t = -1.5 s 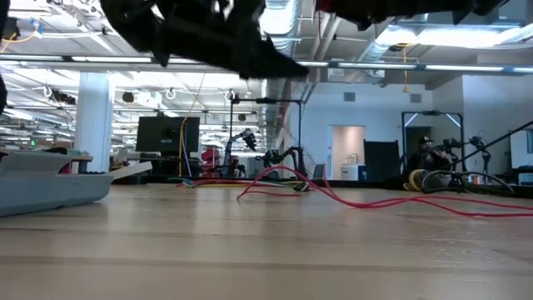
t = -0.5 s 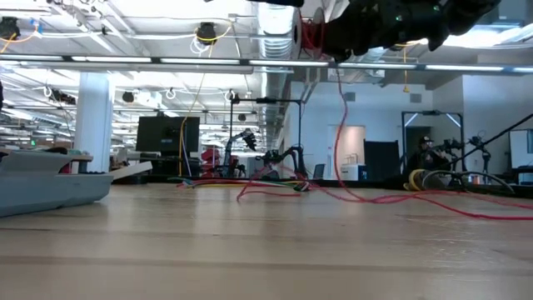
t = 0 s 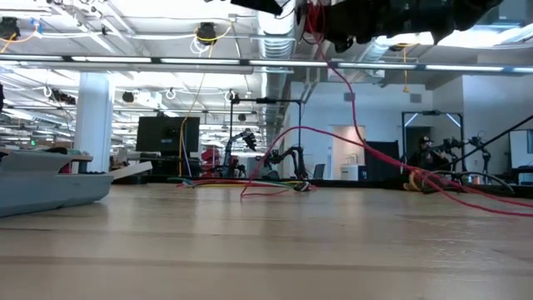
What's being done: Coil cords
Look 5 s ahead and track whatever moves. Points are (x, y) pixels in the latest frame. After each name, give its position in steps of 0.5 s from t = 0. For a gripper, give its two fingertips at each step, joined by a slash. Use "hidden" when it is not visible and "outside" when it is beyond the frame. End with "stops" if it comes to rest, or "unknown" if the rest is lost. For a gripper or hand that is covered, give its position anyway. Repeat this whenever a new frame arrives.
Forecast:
red cord: (362, 163) (362, 167) (362, 171) (363, 176) (364, 178) (365, 181) (366, 183) (366, 183) (366, 183) (366, 181) (362, 167)
white flanged spool: (311, 18) (313, 13) (315, 8) (316, 3) hidden hidden hidden hidden hidden (315, 4) (318, 17)
left gripper: (282, 9)/(280, 14) (282, 12)/(279, 17) (281, 14)/(278, 19) (283, 20)/(279, 25) (292, 38)/(289, 44) (301, 57)/(298, 63) (317, 73)/(314, 80) (355, 80)/(350, 87) (365, 90)/(363, 97) (353, 92)/(350, 100) (331, 37)/(327, 43)
right gripper: (321, 13)/(321, 28) (324, 8)/(323, 22) (326, 4)/(325, 17) (327, 0)/(326, 12) (326, 0)/(325, 8) (324, 0)/(324, 4) (323, 0)/(323, 0) (323, 0)/(323, 0) (322, 0)/(322, 2) (324, 2)/(324, 13) (327, 10)/(327, 23)

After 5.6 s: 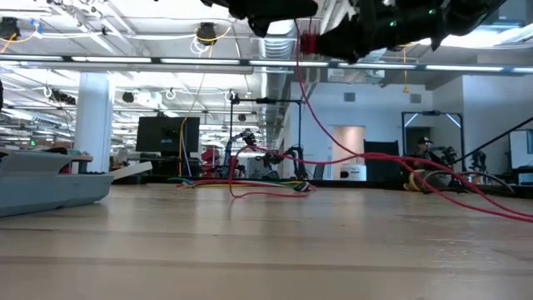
red cord: (354, 157) (351, 157) (345, 154) (316, 158) (287, 167) (271, 168) (268, 167) (267, 165) (268, 157) (268, 152) (268, 150)
white flanged spool: (309, 43) (301, 54) (297, 54) (297, 45) (298, 21) (298, 1) (299, 4) (300, 12) (302, 40) (305, 54) (310, 43)
left gripper: (318, 6)/(315, 13) (310, 13)/(307, 20) (300, 8)/(297, 15) (277, 2)/(275, 7) (272, 35)/(268, 39) (273, 73)/(271, 77) (287, 73)/(284, 78) (300, 67)/(296, 72) (304, 32)/(300, 38) (303, 15)/(298, 21) (302, 15)/(297, 20)
right gripper: (316, 38)/(317, 50) (308, 49)/(309, 61) (305, 49)/(306, 62) (306, 39)/(306, 54) (308, 15)/(307, 31) (311, 0)/(310, 9) (311, 2)/(309, 14) (310, 9)/(310, 23) (311, 35)/(312, 48) (314, 47)/(316, 60) (321, 36)/(322, 51)

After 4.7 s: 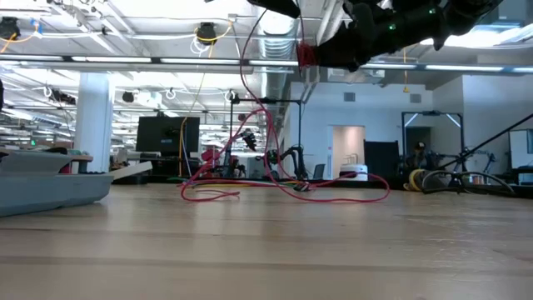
red cord: (268, 150) (268, 150) (275, 153) (282, 157) (285, 157) (285, 155) (289, 154) (295, 153) (285, 161) (279, 166) (281, 171)
white flanged spool: (306, 55) (313, 35) hidden hidden hidden (298, 18) (304, 51) (312, 60) (316, 47) hidden hidden
left gripper: (301, 13)/(297, 18) (303, 16)/(298, 21) (297, 39)/(292, 44) (290, 62)/(286, 67) (289, 67)/(286, 72) (293, 59)/(289, 65) (302, 36)/(298, 41) (307, 10)/(303, 15) (303, 9)/(299, 14) (298, 23)/(294, 28) (295, 49)/(291, 54)
right gripper: (316, 48)/(317, 62) (324, 28)/(325, 43) (323, 17)/(323, 25) (321, 5)/(321, 7) (317, 4)/(317, 9) (310, 12)/(310, 24) (313, 44)/(315, 57) (322, 51)/(324, 65) (328, 30)/(328, 42) (327, 9)/(327, 12) (323, 0)/(323, 0)

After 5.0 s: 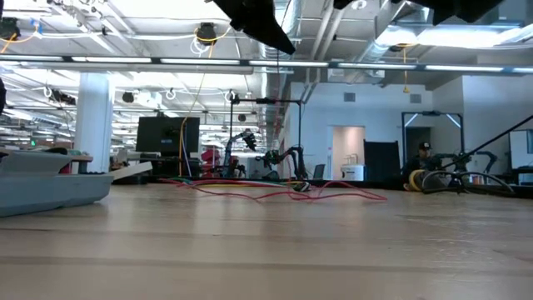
red cord: (281, 171) (279, 170) (276, 169) (279, 163) (287, 149) (280, 144) (273, 147) (266, 149) (266, 153) (269, 156) (268, 149)
white flanged spool: hidden hidden hidden (299, 23) (308, 72) (312, 75) hidden hidden hidden hidden (307, 48)
left gripper: (295, 49)/(291, 54) (291, 50)/(288, 55) (288, 51)/(284, 56) (289, 38)/(284, 43) (295, 13)/(291, 19) (294, 9)/(291, 14) (293, 20)/(289, 25) (291, 31)/(288, 36) (288, 44)/(285, 49) (293, 26)/(290, 31) (297, 7)/(293, 12)
right gripper: (323, 0)/(323, 0) (315, 0)/(315, 0) (308, 0)/(308, 0) (308, 20)/(309, 30) (317, 65)/(320, 78) (322, 57)/(324, 70) (321, 33)/(323, 41) (321, 10)/(321, 12) (317, 0)/(317, 0) (312, 14)/(313, 19) (317, 40)/(320, 55)

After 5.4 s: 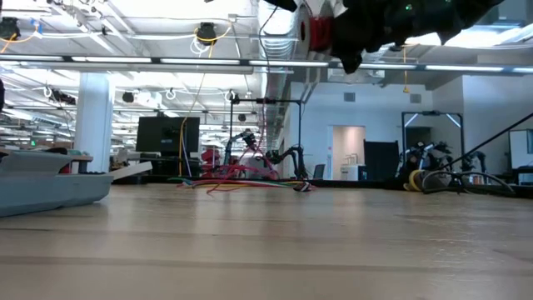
red cord: (257, 143) (257, 143) (259, 146) (259, 145) (265, 136) (266, 119) (270, 114) (268, 118) (247, 120) (269, 116) (263, 110)
white flanged spool: (316, 33) hidden hidden hidden (304, 19) (313, 16) hidden hidden hidden (304, 30) (311, 26)
left gripper: (297, 7)/(294, 12) (297, 19)/(293, 24) (292, 40)/(289, 45) (293, 32)/(290, 37) (296, 17)/(293, 22) (299, 9)/(295, 14) (299, 12)/(296, 17) (296, 23)/(293, 28) (288, 29)/(285, 34) (293, 18)/(290, 23) (298, 9)/(295, 14)
right gripper: (331, 26)/(331, 43) (328, 0)/(328, 0) (319, 0)/(319, 0) (311, 6)/(312, 12) (314, 14)/(315, 29) (326, 11)/(325, 27) (329, 6)/(328, 15) (323, 0)/(322, 0) (307, 5)/(308, 8) (314, 25)/(316, 39) (324, 20)/(325, 37)

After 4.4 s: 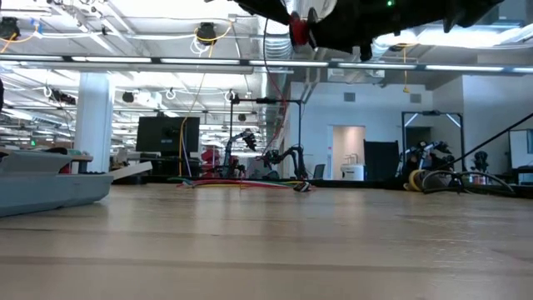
red cord: (271, 117) (264, 111) (258, 108) (252, 108) (246, 108) (246, 107) (247, 106) (248, 104) (290, 111) (280, 96) (266, 82)
white flanged spool: (302, 31) (310, 27) (311, 21) (305, 12) (298, 2) (303, 0) (311, 0) (319, 0) hidden (302, 13) (310, 11)
left gripper: (292, 20)/(289, 25) (297, 11)/(294, 16) (298, 11)/(295, 16) (294, 24)/(291, 30) (291, 38)/(286, 44) (293, 32)/(289, 37) (297, 20)/(294, 26) (301, 9)/(299, 14) (302, 19)/(298, 25) (301, 12)/(297, 17) (301, 6)/(298, 11)
right gripper: (311, 26)/(314, 40) (322, 21)/(323, 37) (324, 16)/(324, 31) (315, 8)/(315, 19) (305, 1)/(305, 7) (311, 0)/(311, 6) (322, 0)/(321, 8) (332, 0)/(331, 10) (317, 0)/(317, 0) (313, 6)/(314, 17) (322, 5)/(323, 21)

